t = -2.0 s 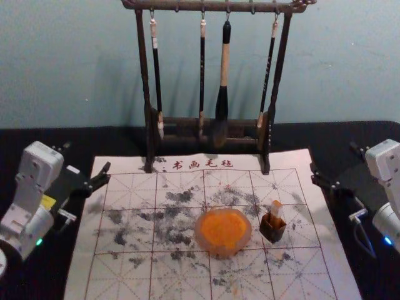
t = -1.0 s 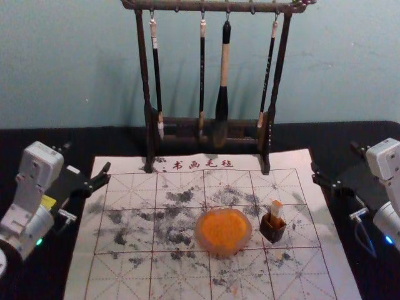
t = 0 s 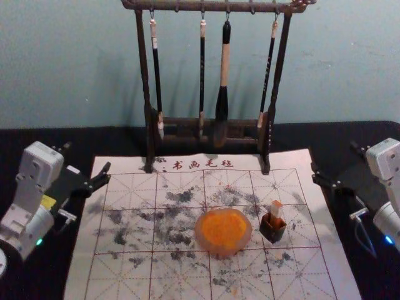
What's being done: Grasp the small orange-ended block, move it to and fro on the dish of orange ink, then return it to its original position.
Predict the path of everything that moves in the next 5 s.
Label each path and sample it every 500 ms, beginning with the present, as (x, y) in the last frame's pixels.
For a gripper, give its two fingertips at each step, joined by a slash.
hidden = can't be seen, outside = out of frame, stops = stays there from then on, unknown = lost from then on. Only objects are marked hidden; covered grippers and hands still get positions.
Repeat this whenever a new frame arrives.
small orange-ended block: (275, 216) (275, 216) (275, 216) (275, 216) (275, 216) (275, 216) (275, 216) (275, 216) (275, 216) (275, 216) (278, 208)
robot's right gripper: (315, 163)/(351, 143) (314, 159)/(351, 140) (295, 172)/(329, 153) (273, 202)/(303, 181) (264, 215)/(293, 194) (263, 216)/(291, 195) (265, 214)/(289, 196) (271, 209)/(283, 200) (278, 207)/(280, 204) (278, 207)/(280, 204) (280, 204)/(283, 202)

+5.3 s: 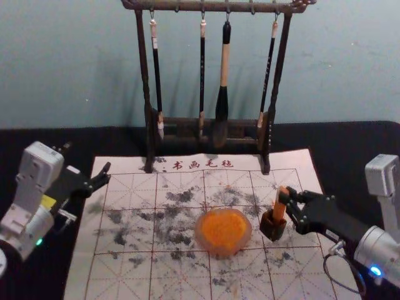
small orange-ended block: (280, 203) (257, 196) (236, 206) (222, 221) (216, 224) (217, 219) (224, 213) (235, 214) (230, 224) (225, 221) (222, 214)
robot's right gripper: (284, 192)/(287, 190) (265, 174)/(268, 172) (236, 199)/(239, 196) (220, 214)/(222, 210) (215, 217)/(218, 214) (214, 211)/(216, 208) (225, 202)/(227, 199) (238, 204)/(240, 201) (232, 215)/(234, 212) (219, 218)/(222, 214) (219, 205)/(222, 202)

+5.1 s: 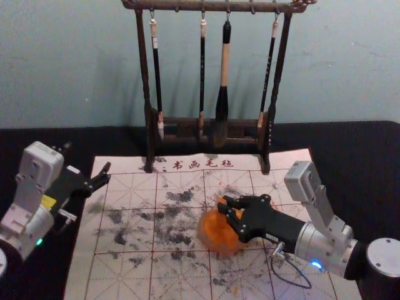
small orange-ended block: (221, 213) (234, 209) (239, 215) (231, 224) (223, 221) (226, 211) (239, 209) (239, 218) (229, 223) (224, 219) (228, 220)
robot's right gripper: (221, 203)/(223, 200) (235, 197)/(238, 194) (242, 206)/(244, 203) (232, 216)/(235, 212) (223, 211)/(225, 208) (226, 201)/(228, 198) (240, 199)/(242, 196) (240, 210)/(243, 207) (228, 215)/(231, 212) (225, 208)/(227, 204) (236, 201)/(238, 198)

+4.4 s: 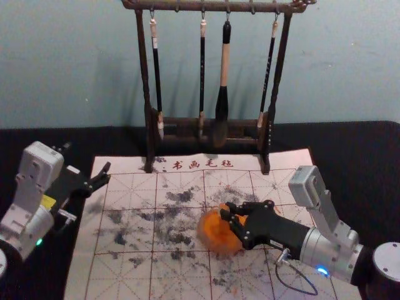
small orange-ended block: (224, 219) (227, 220) (230, 220) (233, 221) (254, 211) (276, 201) (282, 201) (279, 208) (275, 214) stops
robot's right gripper: (224, 209)/(227, 206) (233, 201)/(236, 198) (242, 204)/(245, 201) (233, 211)/(236, 208) (250, 186)/(253, 183) (283, 181)/(286, 179) (289, 194)/(292, 191) (284, 203)/(287, 200) (278, 207)/(281, 204) (276, 210)/(278, 207) (276, 210)/(279, 207)

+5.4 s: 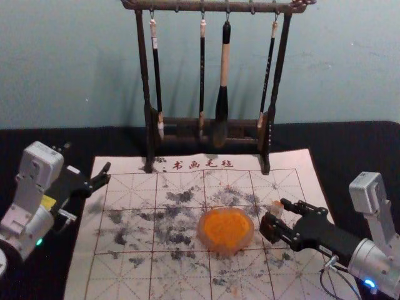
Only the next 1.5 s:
robot's right gripper: (270, 213)/(281, 202) (263, 219)/(287, 197) (265, 206)/(294, 182) (303, 173)/(340, 158)

